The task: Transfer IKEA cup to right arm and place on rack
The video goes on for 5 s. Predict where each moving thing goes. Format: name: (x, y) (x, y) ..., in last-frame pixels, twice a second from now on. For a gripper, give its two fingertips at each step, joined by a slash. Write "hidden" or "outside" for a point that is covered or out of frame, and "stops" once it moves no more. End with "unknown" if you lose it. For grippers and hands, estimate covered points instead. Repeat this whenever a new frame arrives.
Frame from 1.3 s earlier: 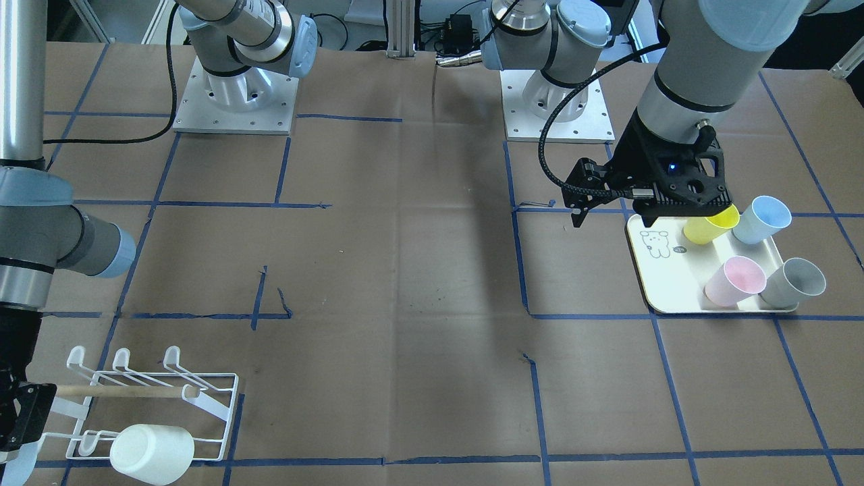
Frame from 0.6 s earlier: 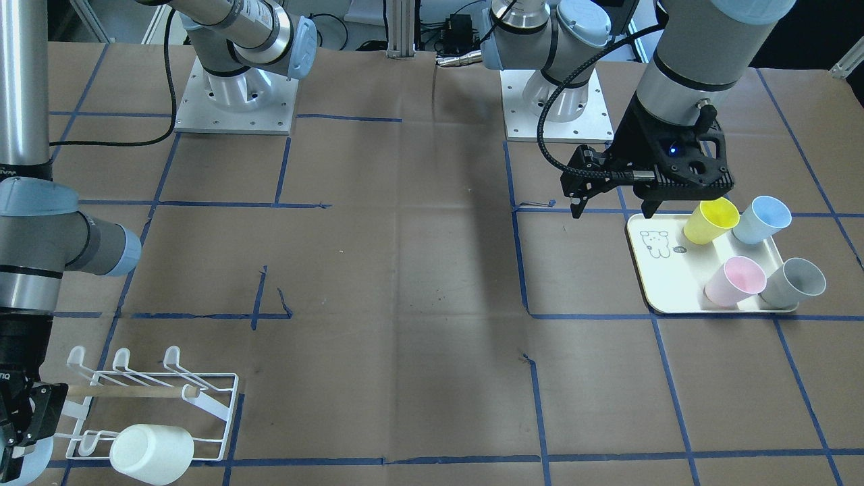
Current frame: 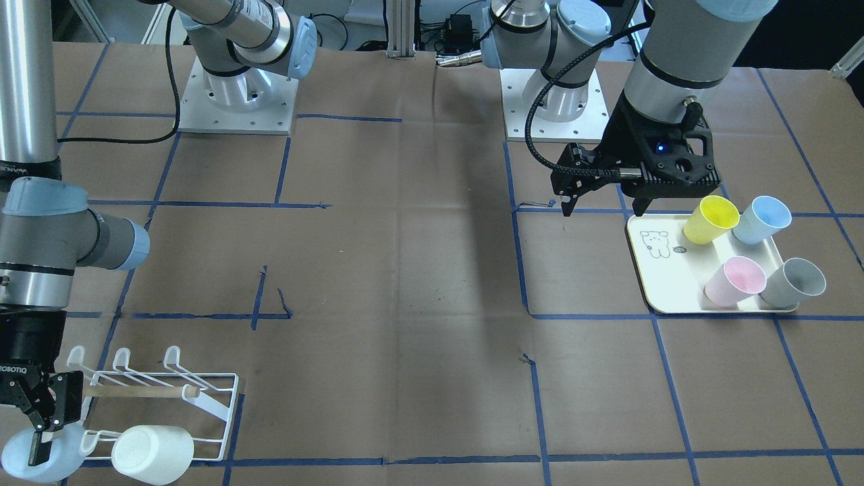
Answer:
light blue cup: (43, 452) (51, 450) (59, 447) stops
robot's right gripper: (29, 469)/outside (31, 464)/outside (13, 438)/outside (91, 370)/(16, 369) (186, 297)/(114, 299) (218, 207)/(146, 209) (223, 158)/(151, 160) (245, 150)/(180, 147) (246, 149)/(180, 146) (242, 141)/(175, 138) (248, 142)/(182, 139)

